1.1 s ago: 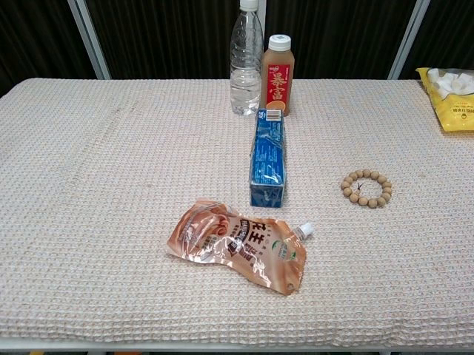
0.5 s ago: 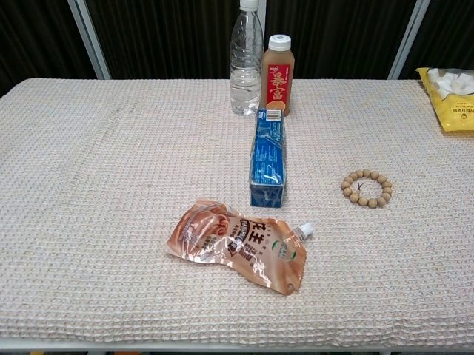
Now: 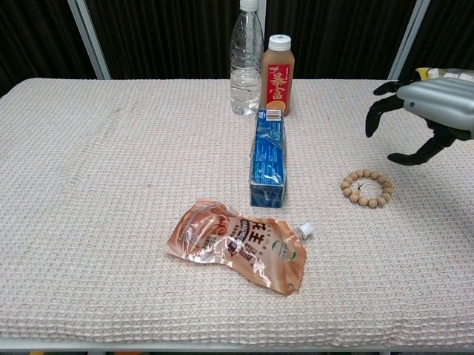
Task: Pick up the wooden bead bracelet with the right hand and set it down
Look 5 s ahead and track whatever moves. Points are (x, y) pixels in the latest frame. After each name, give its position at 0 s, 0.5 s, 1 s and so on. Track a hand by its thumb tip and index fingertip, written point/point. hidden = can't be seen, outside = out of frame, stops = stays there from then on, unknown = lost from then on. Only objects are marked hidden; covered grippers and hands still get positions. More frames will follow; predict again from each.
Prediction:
wooden bead bracelet: (367, 189) (367, 189) (375, 187) (389, 183) (413, 170) (386, 124) (381, 102) (375, 80) (375, 66) (366, 70) (372, 65)
five-fingered robot hand: (389, 157)/(369, 135) (363, 180)/(345, 161) (363, 180)/(350, 166) (378, 168)/(372, 159) (411, 153)/(408, 141) (407, 106)/(393, 117) (405, 80)/(377, 90) (416, 42)/(375, 69) (420, 15)/(388, 52) (393, 39)/(379, 57) (399, 38)/(384, 50)

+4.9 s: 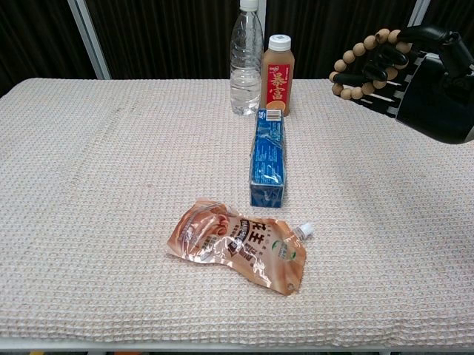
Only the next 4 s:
wooden bead bracelet: (370, 64) (378, 65) (384, 64) (395, 68) (420, 67) (411, 95) (395, 146) (401, 150) (401, 150)
five-fingered robot hand: (398, 35)/(385, 50) (400, 46)/(377, 48) (404, 54)/(366, 46) (431, 35)/(367, 48) (469, 22)/(389, 47) (418, 92)/(377, 91) (384, 178)/(367, 119) (402, 147)/(384, 96) outside

